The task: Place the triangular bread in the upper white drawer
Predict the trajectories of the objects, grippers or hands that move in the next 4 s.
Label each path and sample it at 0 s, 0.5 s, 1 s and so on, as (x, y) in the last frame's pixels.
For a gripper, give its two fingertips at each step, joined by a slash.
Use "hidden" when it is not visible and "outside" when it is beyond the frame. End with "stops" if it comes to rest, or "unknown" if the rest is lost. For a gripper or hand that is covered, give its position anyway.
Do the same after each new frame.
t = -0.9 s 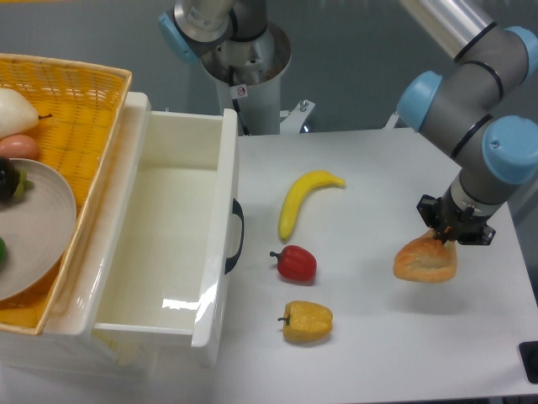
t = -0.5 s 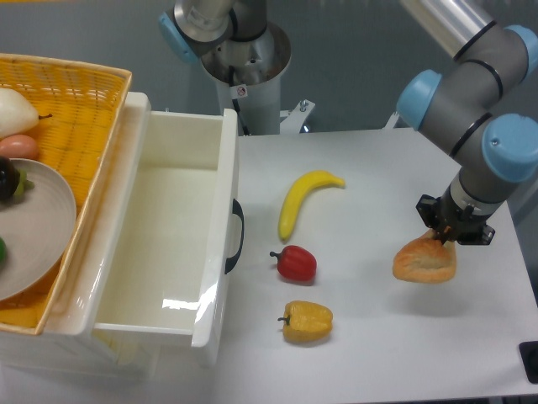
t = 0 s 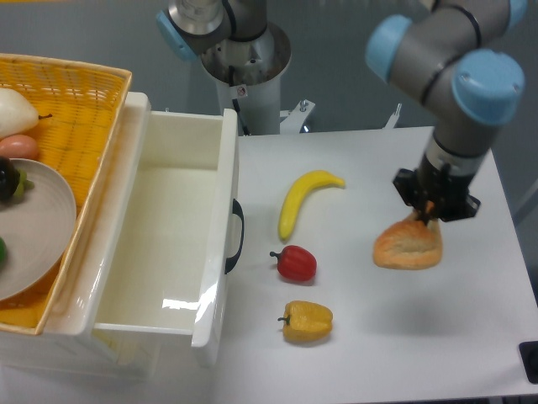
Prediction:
triangular bread: (410, 245) (355, 215) (290, 205) (217, 214) (171, 216) (194, 239) (187, 242) stops
gripper: (420, 228)/(420, 228) (362, 198)/(362, 198) (299, 185)/(298, 184) (232, 195)/(230, 194) (186, 200)/(183, 198) (193, 213)/(167, 195) (211, 231)/(165, 202) (275, 224)/(224, 202) (359, 221)/(305, 204)

